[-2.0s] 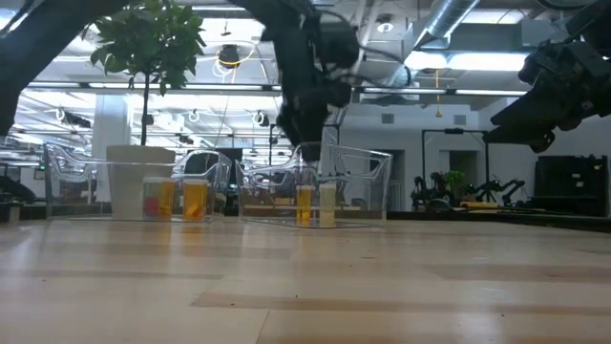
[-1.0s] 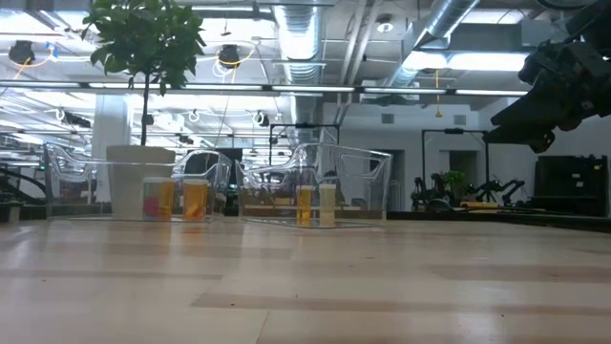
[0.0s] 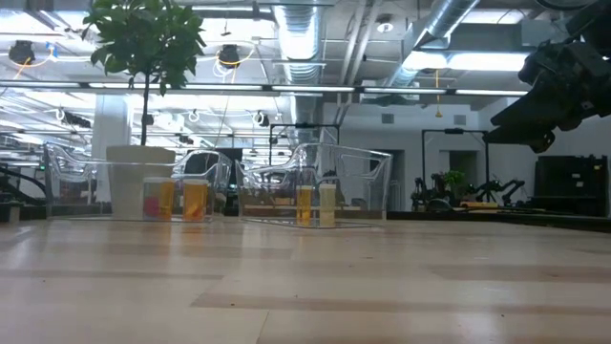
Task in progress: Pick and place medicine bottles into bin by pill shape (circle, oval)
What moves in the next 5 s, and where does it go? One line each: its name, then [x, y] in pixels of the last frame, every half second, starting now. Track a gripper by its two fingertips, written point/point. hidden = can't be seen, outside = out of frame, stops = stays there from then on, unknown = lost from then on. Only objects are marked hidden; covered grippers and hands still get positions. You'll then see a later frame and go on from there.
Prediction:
pink pill bottle: hidden hidden hidden hidden hidden hidden hidden hidden hidden [129, 166] [265, 121]
robot's left gripper: outside outside outside outside outside outside outside outside outside [151, 141]/[126, 132] [314, 83]/[314, 81]

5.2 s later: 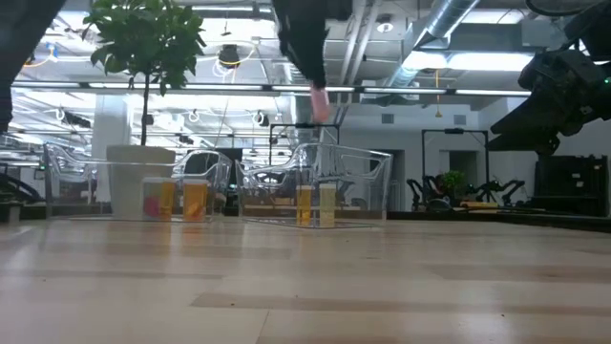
pink pill bottle: [320, 102] [284, 166] [282, 195] [281, 197] [283, 199] [284, 204] stops
robot's left gripper: [320, 88]/[322, 87] [285, 155]/[288, 156] [282, 186]/[285, 186] [279, 194]/[282, 195] [284, 189]/[288, 190] [280, 183]/[285, 186] [281, 127]/[285, 120] [218, 28]/outside outside outside outside

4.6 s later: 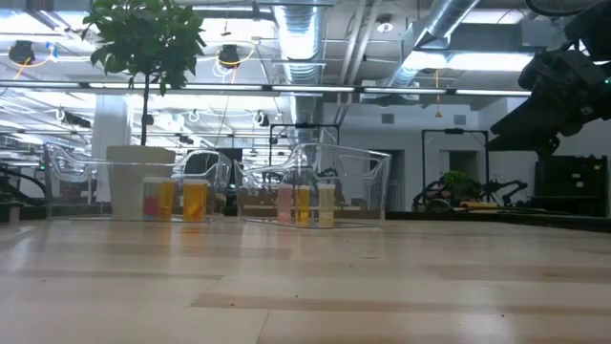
pale green pill bottle: hidden hidden hidden hidden hidden hidden hidden [167, 127] [302, 114] [314, 150] [312, 174]
robot's left gripper: outside outside outside outside outside outside outside [173, 103]/[166, 103] [301, 95]/[303, 96] [316, 133]/[318, 134] [317, 173]/[318, 176]

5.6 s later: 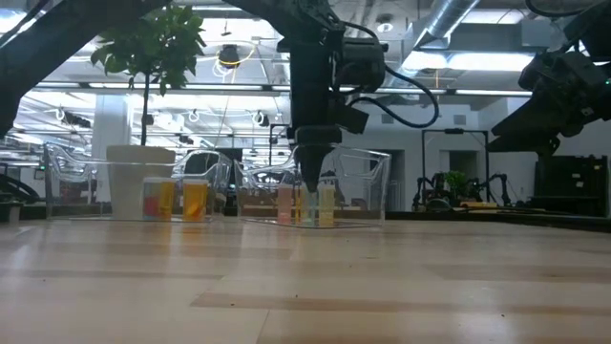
robot's left gripper: [309, 191]/[311, 195] [309, 193]/[311, 197] [307, 183]/[310, 191] [318, 131]/[324, 134] [279, 16]/[287, 7] [190, 57]/[192, 33] [162, 84]/[158, 63] [155, 83]/[139, 58] [152, 80]/[132, 54] [144, 70]/[112, 48] [85, 27]/[9, 1]
robot's right gripper: [492, 133]/[488, 147] [492, 133]/[488, 147] [492, 133]/[488, 147] [492, 133]/[488, 147] [492, 133]/[488, 147] [489, 126]/[485, 141] [480, 80]/[472, 97] [500, 49]/[478, 69] [493, 73]/[474, 88] [492, 83]/[473, 98] [492, 84]/[473, 99]

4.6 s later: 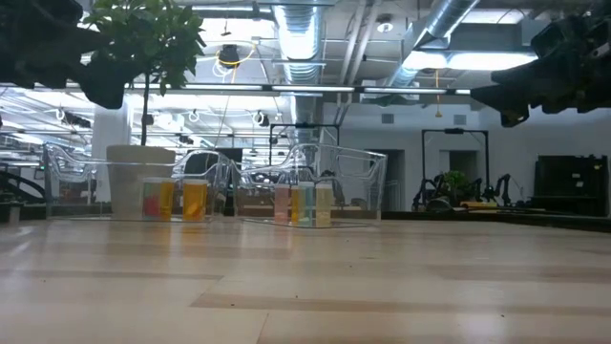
robot's left gripper: [142, 68]/[109, 45] [97, 37]/[30, 12] [119, 58]/[68, 29] [118, 63]/[69, 26] stops

